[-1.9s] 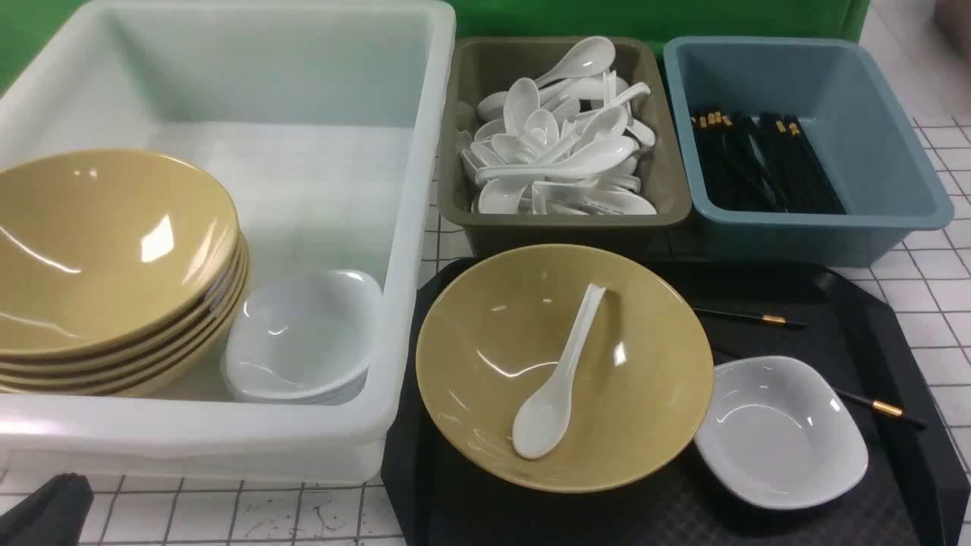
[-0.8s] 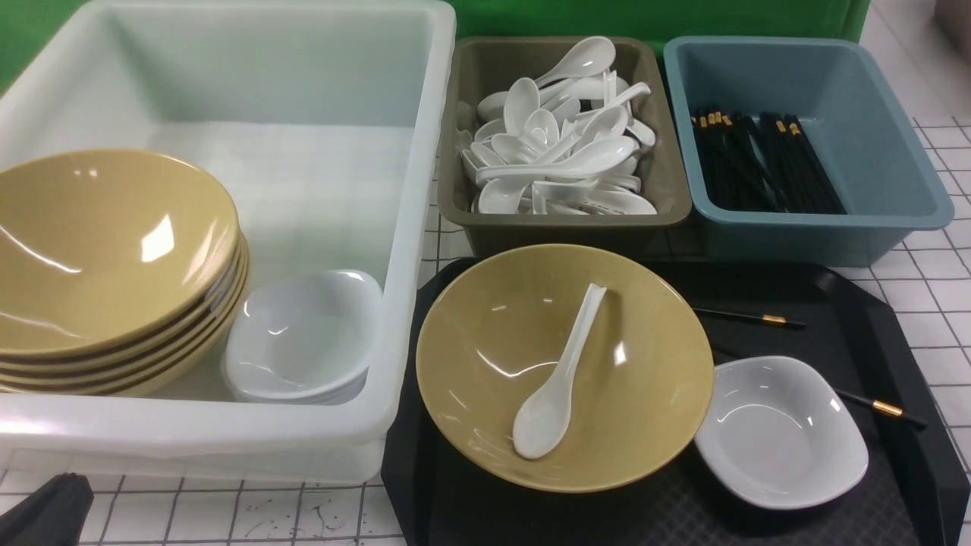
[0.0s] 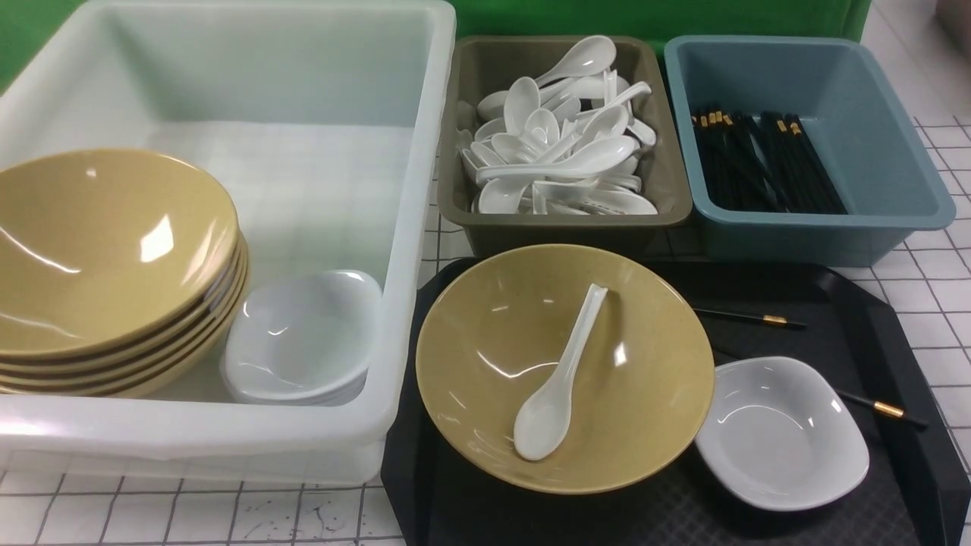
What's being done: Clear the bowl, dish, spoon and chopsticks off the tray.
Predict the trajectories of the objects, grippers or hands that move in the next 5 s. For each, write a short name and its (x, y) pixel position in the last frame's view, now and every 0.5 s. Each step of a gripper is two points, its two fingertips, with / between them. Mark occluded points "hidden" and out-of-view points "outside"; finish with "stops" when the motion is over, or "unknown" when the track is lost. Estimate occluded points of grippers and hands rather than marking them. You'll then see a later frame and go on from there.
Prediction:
white soup spoon: (557, 378) (557, 378) (557, 378) (557, 378) (548, 381) (607, 215) (575, 158) stops
large tan bowl: (564, 369) (564, 369) (564, 369) (564, 369) (564, 369) (564, 369) (564, 369) (564, 369) (565, 369) (593, 378) (546, 303)
robot's left gripper: outside outside (359, 170)/(360, 171) (556, 277)/(603, 327) (558, 345)/(577, 365) (643, 66)/(643, 66) (552, 87)/(578, 96) (471, 130)/(537, 165) (483, 259)/(534, 297) (509, 319)/(528, 335) (532, 184)/(534, 185)

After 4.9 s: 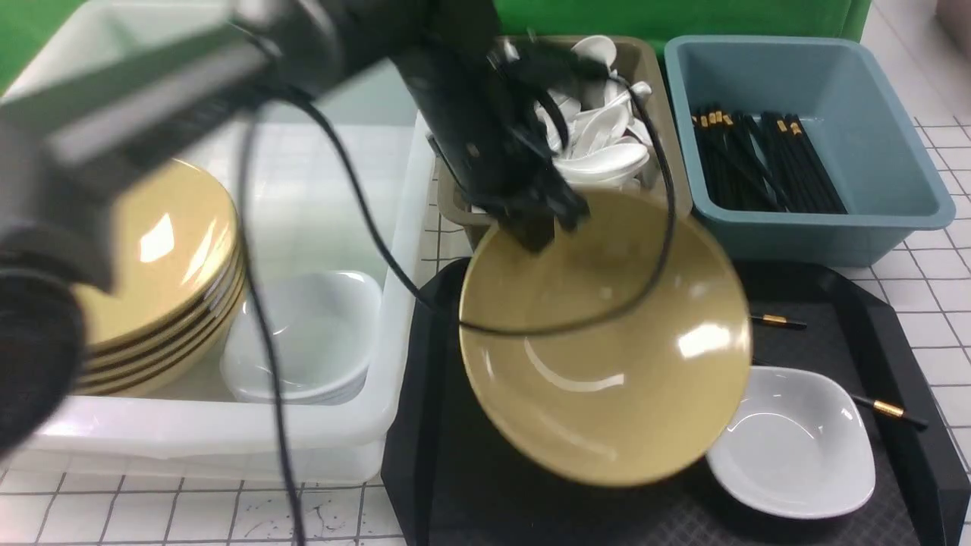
large tan bowl: (605, 337) (310, 166) (113, 123) (82, 223) (82, 238) stops
small white dish: (787, 441) (787, 441) (787, 441) (787, 441) (787, 441) (766, 440) (482, 206) (341, 250) (312, 305) (300, 334) (300, 334)
robot's left gripper: (538, 243)/(541, 244) (395, 25)/(397, 25) outside outside outside/(18, 15) outside outside outside outside outside (21, 259)/(23, 259)
robot's right gripper: outside outside outside (943, 476)/outside (854, 445)/(920, 452) (811, 442)/(828, 445) (598, 111)/(606, 110) (373, 217)/(382, 214) (327, 257)/(377, 233) (676, 205)/(715, 163) (763, 403)/(786, 363)

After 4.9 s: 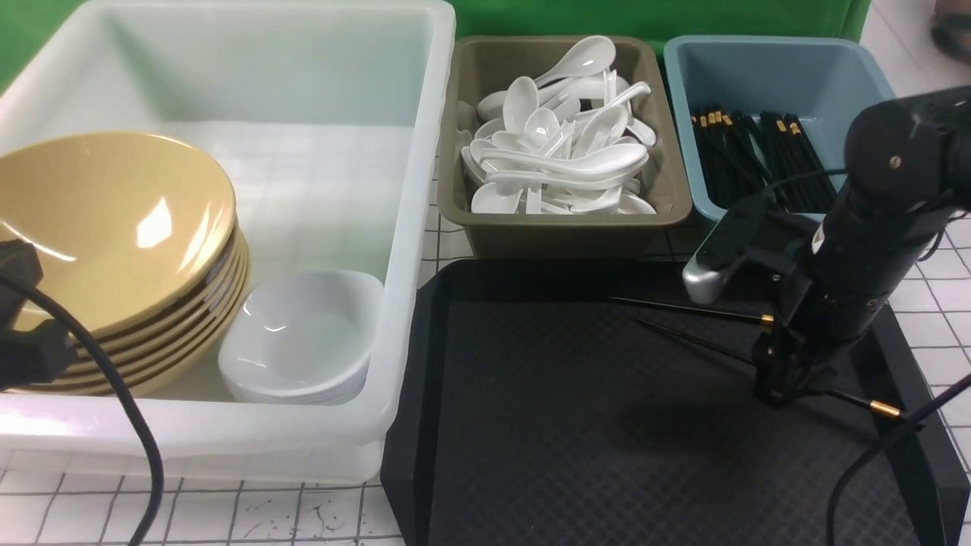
black chopstick with gold band: (781, 373) (734, 416) (689, 457) (683, 461) (730, 286) (805, 79) (789, 151) (762, 161) stops
robot's right gripper: (766, 398)/(790, 357) (760, 416)/(762, 413) (743, 423)/(759, 407) (711, 526)/(733, 501) (726, 417)/(732, 409) (811, 96)/(821, 93) (763, 189)/(788, 184) (738, 293)/(755, 274) (722, 319)/(736, 298) (717, 305)/(718, 302) (764, 294)/(767, 291)

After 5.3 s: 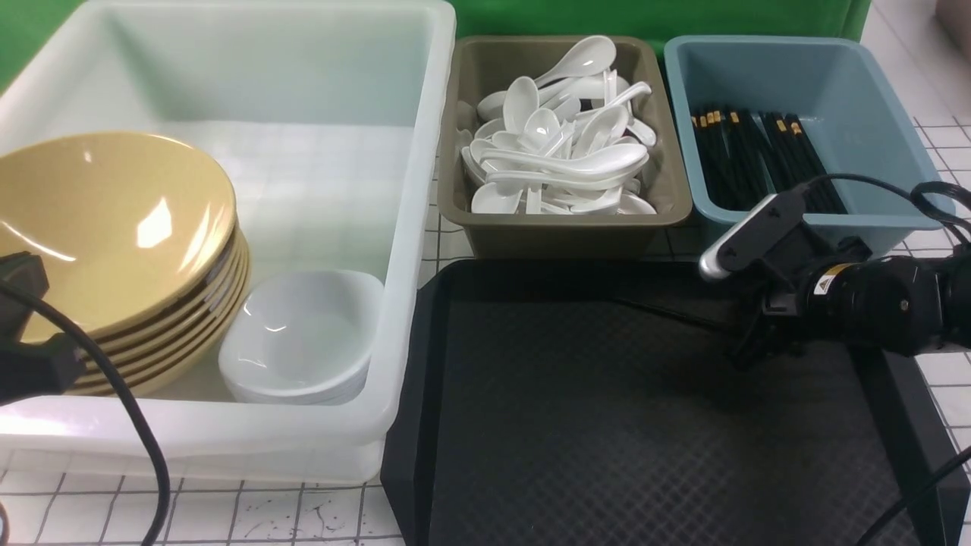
black chopstick with gold band: (704, 323) (654, 376) (618, 409) (608, 416) (608, 419) (772, 103) (779, 121) (792, 155) (795, 164) stops
robot's left gripper: (30, 272)/(30, 272) (30, 272)/(30, 272) (30, 270)/(30, 270) (30, 269)/(30, 269) (30, 269)/(30, 269) (30, 269)/(30, 269) (32, 277)/(32, 277) (37, 293)/(37, 293) (37, 293)/(37, 293) (37, 293)/(37, 293) (42, 311)/(42, 311)
robot's right gripper: (746, 308)/(749, 305) (740, 383)/(743, 380) (671, 441)/(703, 416) (659, 481)/(678, 463) (684, 424)/(690, 416) (812, 64)/(823, 59) (763, 186)/(772, 185) outside outside outside outside

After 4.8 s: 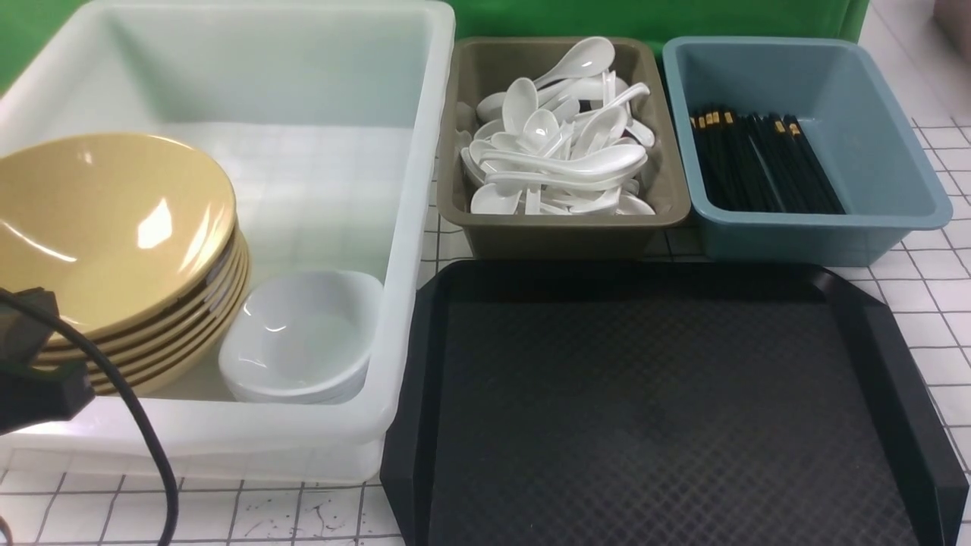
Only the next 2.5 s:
robot's left gripper: (41, 307)/(41, 307) (44, 320)/(44, 320) (44, 321)/(44, 321) outside (48, 492)/(48, 492) (58, 492)/(58, 492)

